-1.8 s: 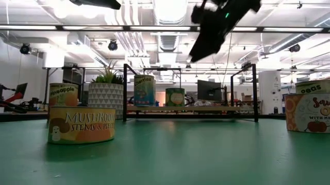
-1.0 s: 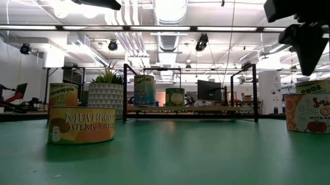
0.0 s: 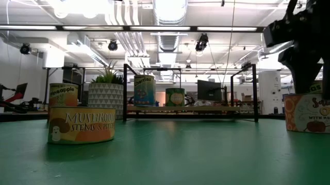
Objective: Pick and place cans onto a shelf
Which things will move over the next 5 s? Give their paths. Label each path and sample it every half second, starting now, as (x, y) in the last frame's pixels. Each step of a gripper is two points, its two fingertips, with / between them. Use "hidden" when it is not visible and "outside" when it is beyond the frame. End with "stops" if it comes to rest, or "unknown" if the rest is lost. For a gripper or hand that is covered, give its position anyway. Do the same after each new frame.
short orange and white can with tomato label: (312, 113) (269, 91) (225, 69) (181, 47) (179, 73) (177, 90) (176, 93) hidden hidden hidden hidden
robot's right gripper: outside/(305, 94) (329, 98)/(306, 100) (250, 44)/(246, 55) (183, 43)/(185, 49) (176, 73)/(180, 75) (176, 88)/(180, 89) (175, 89)/(179, 91) (174, 80)/(178, 83) (176, 92)/(176, 92) (176, 96)/(176, 96) (175, 95)/(175, 95)

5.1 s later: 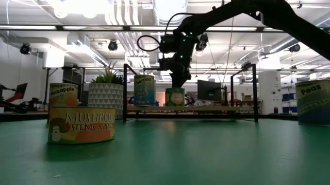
peas can: (316, 102) (316, 102) (316, 102) (316, 102) (316, 102) (316, 102) (315, 102) (302, 95) (274, 77) (232, 70) (207, 77)
robot's right gripper: (175, 95)/(175, 95) (173, 75)/(173, 75) (183, 16)/(183, 16) (264, 44)/(264, 45) (309, 64)/(311, 65) (303, 75)/(321, 75) (306, 80)/(325, 79) (303, 86)/(319, 85) (271, 61)/(284, 66) (224, 49)/(225, 55) (210, 70)/(205, 70)

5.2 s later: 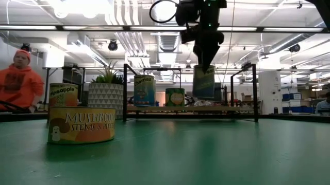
peas can: (204, 82) (203, 85) (203, 89) stops
robot's left gripper: outside outside outside outside outside outside outside outside (113, 0)/(113, 0) (58, 64)/(58, 64) (60, 69)/(62, 69)
robot's right gripper: (205, 71)/(202, 72) (205, 78)/(201, 79) (203, 80)/(200, 81) (203, 80)/(200, 80) (203, 80)/(201, 81) (203, 80)/(201, 81) (204, 78)/(202, 79) (193, 42)/(192, 50) outside/(178, 9) outside outside

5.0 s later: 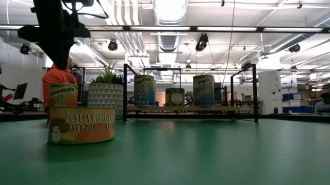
pineapple can: (63, 104) (63, 104) (63, 104) (66, 101) (83, 82) (150, 25) (162, 36) (174, 48) (187, 60) (189, 66) (192, 72)
robot's left gripper: (60, 69)/(62, 69) (56, 73)/(76, 74) (57, 80)/(77, 82) (57, 90)/(75, 93) (76, 73)/(93, 69) (141, 19)/(153, 10) (162, 18)/(173, 17) (177, 34)/(188, 34) (178, 50)/(189, 49) (180, 56)/(192, 54) (184, 63)/(196, 63)
robot's right gripper: outside outside outside outside outside outside/(224, 0) outside/(227, 1) outside/(228, 2) stops

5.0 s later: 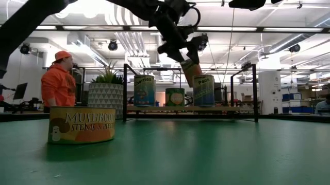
pineapple can: (192, 72) (194, 86) (193, 91) (192, 94) stops
robot's left gripper: (184, 63)/(196, 63) (188, 74)/(200, 75) (186, 78)/(199, 80) (188, 72)/(200, 74) (187, 53)/(192, 57) (174, 41)/(176, 41) (178, 52)/(179, 52) (185, 66)/(187, 67) (185, 75)/(186, 76) (188, 80)/(189, 80) (184, 80)/(186, 81)
robot's right gripper: outside/(228, 4) outside/(229, 7) outside/(230, 8) outside/(230, 8) outside/(230, 13) (214, 16)/(218, 23) (196, 36)/(198, 37) (190, 69)/(190, 69) (185, 79)/(185, 79) (188, 84)/(188, 84) (195, 81)/(195, 81)

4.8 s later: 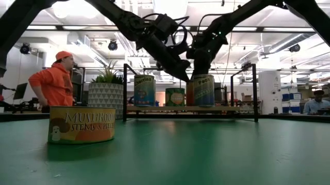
robot's right gripper: (192, 81)/(192, 81) (195, 80)/(195, 80) (192, 78)/(192, 78) (198, 85)/(198, 85) (202, 84)/(202, 84) (200, 80)/(200, 80) (200, 81)/(200, 81) (199, 81)/(199, 81) (199, 81)/(199, 81) (201, 81)/(201, 81) (203, 80)/(203, 80)

